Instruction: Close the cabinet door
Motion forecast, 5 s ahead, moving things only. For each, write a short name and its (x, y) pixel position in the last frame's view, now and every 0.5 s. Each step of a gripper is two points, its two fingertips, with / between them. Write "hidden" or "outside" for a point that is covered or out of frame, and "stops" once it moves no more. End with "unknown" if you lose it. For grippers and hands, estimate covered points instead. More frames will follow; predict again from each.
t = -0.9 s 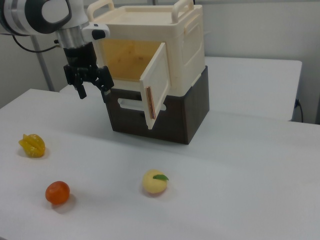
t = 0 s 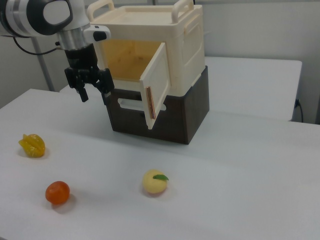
cream cabinet door with orange handle: (156, 85) (156, 85) (156, 85) (156, 85) (156, 85) (156, 85) (151, 82) (141, 76) (130, 71) (132, 66) (134, 65)
gripper: (107, 104)/(86, 101) (99, 107)/(97, 107) (101, 100)/(101, 100) (116, 69)/(115, 69) (148, 45)/(148, 45) (167, 61)/(167, 61) (157, 74)/(156, 74) (136, 68)/(136, 68) (119, 67)/(118, 67) (120, 60)/(120, 60) (122, 56)/(122, 56)

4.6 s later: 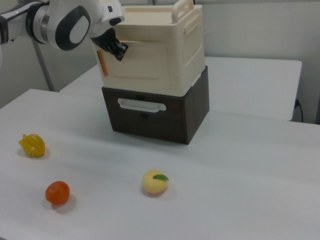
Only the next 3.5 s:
gripper: (121, 59)/(121, 59) (123, 56)/(123, 56) (123, 57)/(123, 57) (119, 78)/(118, 78) (101, 96)/(101, 96) (88, 106)/(88, 106) (92, 107)/(84, 107) (98, 104)/(76, 102)

